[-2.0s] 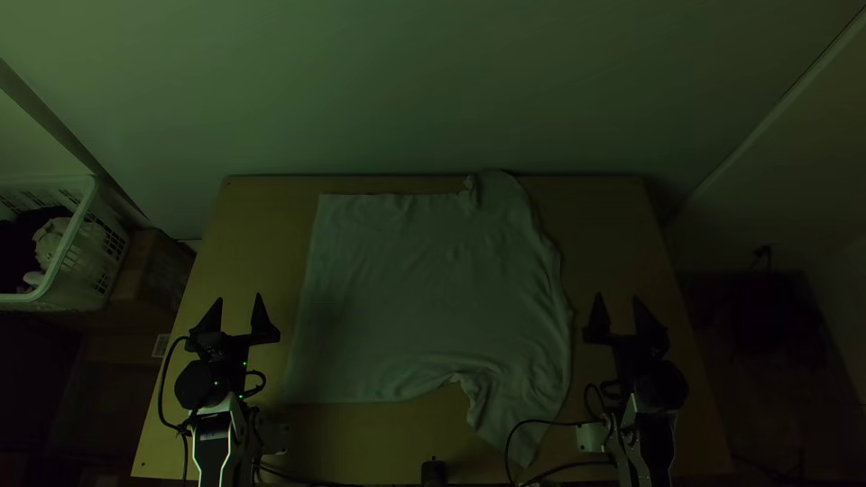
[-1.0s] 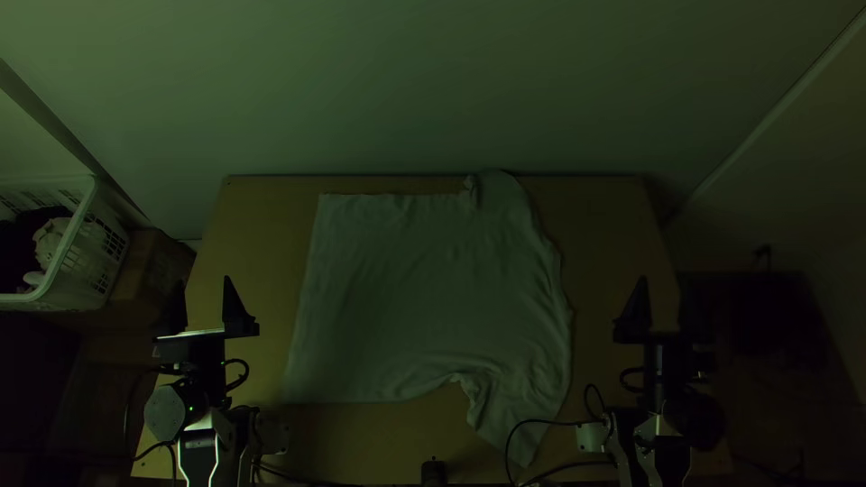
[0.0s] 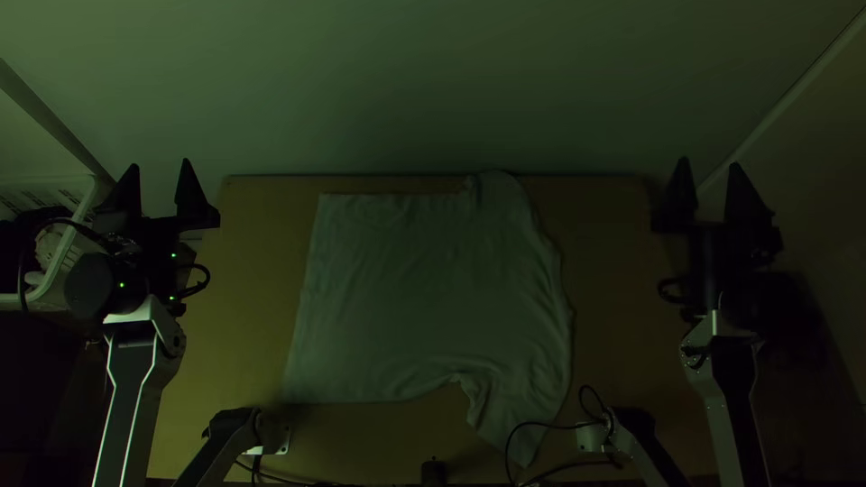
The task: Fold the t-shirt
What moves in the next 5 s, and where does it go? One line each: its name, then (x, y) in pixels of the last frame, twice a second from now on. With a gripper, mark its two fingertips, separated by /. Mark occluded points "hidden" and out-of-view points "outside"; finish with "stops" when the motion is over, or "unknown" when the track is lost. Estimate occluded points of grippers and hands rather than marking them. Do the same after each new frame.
robot's left gripper: (139, 157)/(198, 152) (178, 112)/(231, 109) (234, 127)/(277, 125) (270, 159)/(307, 158) (290, 184)/(323, 184) (297, 192)/(329, 193) (305, 197)/(336, 199) (306, 196)/(337, 199) (306, 196)/(337, 199) (304, 193)/(335, 196) (318, 194)/(318, 194)
robot's right gripper: (679, 150)/(734, 158) (638, 100)/(688, 107) (587, 109)/(630, 115) (549, 143)/(585, 149) (538, 155)/(572, 161) (536, 158)/(570, 164) (536, 160)/(569, 166) (528, 188)/(560, 195) (517, 187)/(547, 193) (509, 197)/(538, 203) (512, 195)/(541, 201)

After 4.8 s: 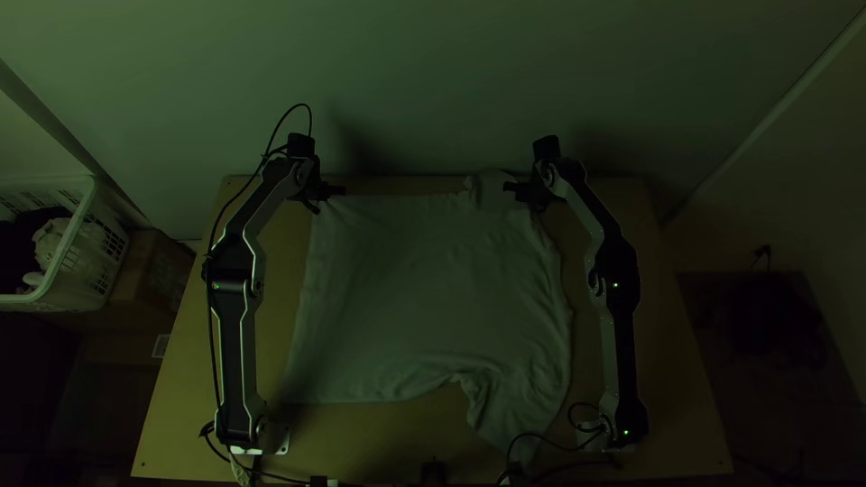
light grey t-shirt: (436, 302) (436, 301) (436, 302) (436, 310) (436, 317) (436, 323) stops
robot's left gripper: (303, 192)/(334, 195) (311, 193)/(311, 193) (308, 189)/(308, 189) (302, 205)/(302, 205) (298, 216)/(298, 216) (294, 245)/(294, 245) (294, 260)/(294, 260) (275, 272)/(309, 272) (272, 276)/(307, 277) (264, 324)/(300, 332) (252, 369)/(287, 382)
robot's right gripper: (508, 196)/(538, 202) (519, 194)/(547, 201) (520, 188)/(550, 196) (523, 195)/(554, 202) (527, 214)/(559, 220) (528, 246)/(562, 251) (528, 271)/(562, 274) (531, 282)/(565, 285) (547, 282)/(585, 286) (555, 323)/(593, 330) (544, 364)/(583, 373)

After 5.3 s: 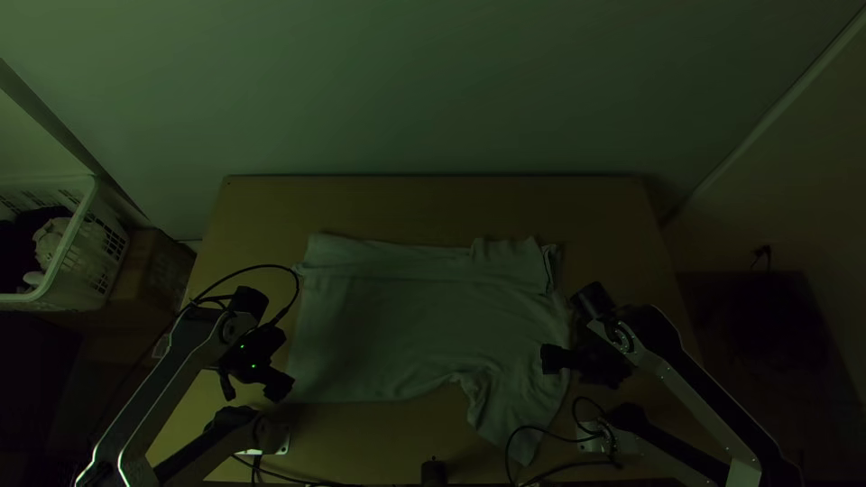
light grey t-shirt: (436, 327) (436, 327) (436, 327) (436, 327) (437, 327) (437, 324) (439, 317) (441, 309) (438, 294) (436, 284) (435, 277)
robot's left gripper: (253, 378)/(285, 398) (265, 377)/(291, 403) (272, 379)/(293, 409) (275, 376)/(297, 406) (273, 376)/(297, 404) (269, 374)/(294, 400) (268, 364)/(294, 388) (267, 320)/(296, 341) (269, 296)/(299, 316) (280, 263)/(310, 280) (287, 244)/(316, 258)
robot's right gripper: (540, 371)/(578, 379) (539, 376)/(578, 383) (536, 381)/(575, 388) (534, 391)/(573, 397) (529, 400)/(567, 404) (534, 399)/(572, 401) (546, 379)/(585, 381) (546, 350)/(585, 353) (547, 310)/(585, 315) (541, 278)/(578, 284) (539, 257)/(574, 263)

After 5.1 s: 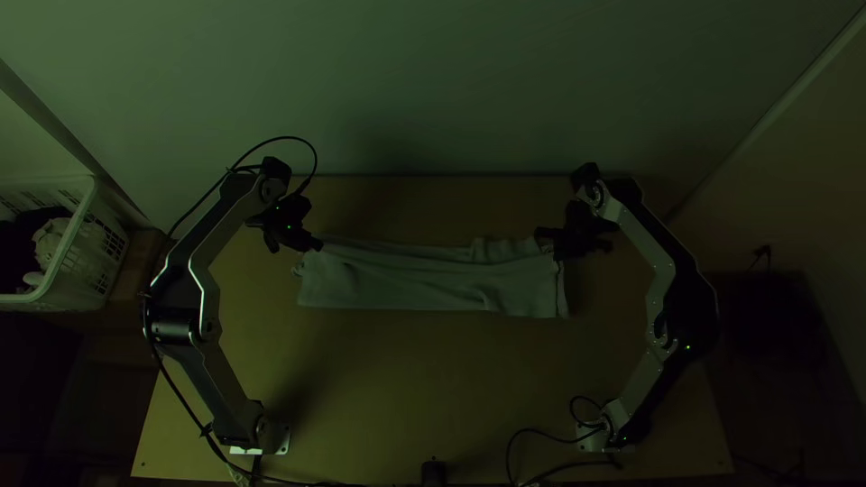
light grey t-shirt: (434, 276) (434, 274) (434, 272) (434, 272) (434, 272) (434, 272) (422, 271) (403, 270) (383, 269) (375, 268) (369, 266)
robot's left gripper: (288, 243)/(318, 257) (289, 242)/(318, 254) (291, 244)/(320, 249) (277, 251)/(301, 245) (284, 273)/(304, 264) (297, 271)/(315, 263) (332, 268)/(352, 263) (331, 269)/(353, 263) (278, 271)/(302, 259) (245, 258)/(275, 250) (266, 236)/(300, 235)
robot's right gripper: (537, 255)/(571, 261) (534, 251)/(567, 257) (536, 243)/(568, 249) (553, 217)/(588, 226) (576, 186)/(614, 199) (607, 164)/(645, 181) (607, 166)/(645, 184) (603, 176)/(640, 194) (597, 188)/(633, 204) (597, 190)/(632, 205) (601, 196)/(637, 211)

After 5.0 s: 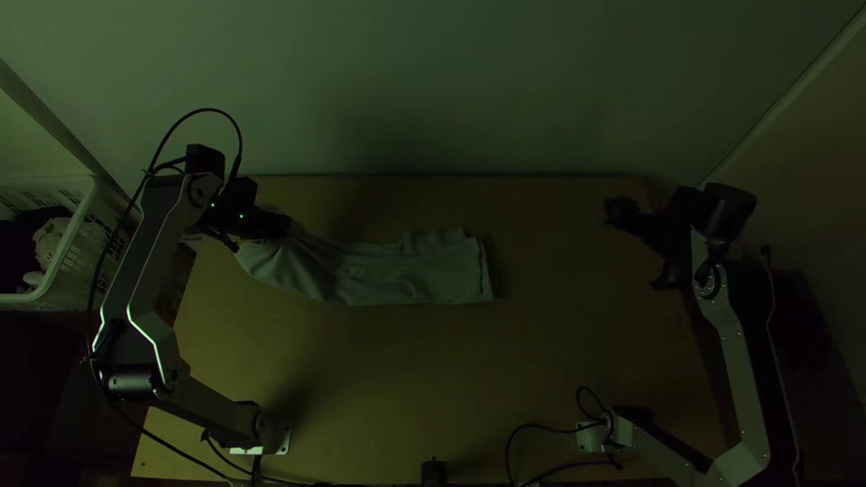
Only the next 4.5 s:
light grey t-shirt: (369, 266) (392, 264) (404, 266) (416, 268) (425, 269) stops
robot's left gripper: (266, 236)/(300, 235) (323, 219)/(359, 224) (381, 223)/(416, 231) (419, 241)/(452, 250) (460, 248)/(493, 256) (431, 215)/(465, 218) (327, 137)/(367, 133) (187, 150)/(233, 140) (161, 242)/(208, 230) (199, 294)/(240, 284)
robot's right gripper: (601, 196)/(637, 211) (605, 208)/(640, 223) (611, 218)/(646, 234) (613, 227)/(646, 244) (606, 246)/(639, 262) (600, 240)/(635, 252) (647, 188)/(693, 194) (693, 179)/(748, 181) (681, 244)/(738, 240) (638, 276)/(685, 276)

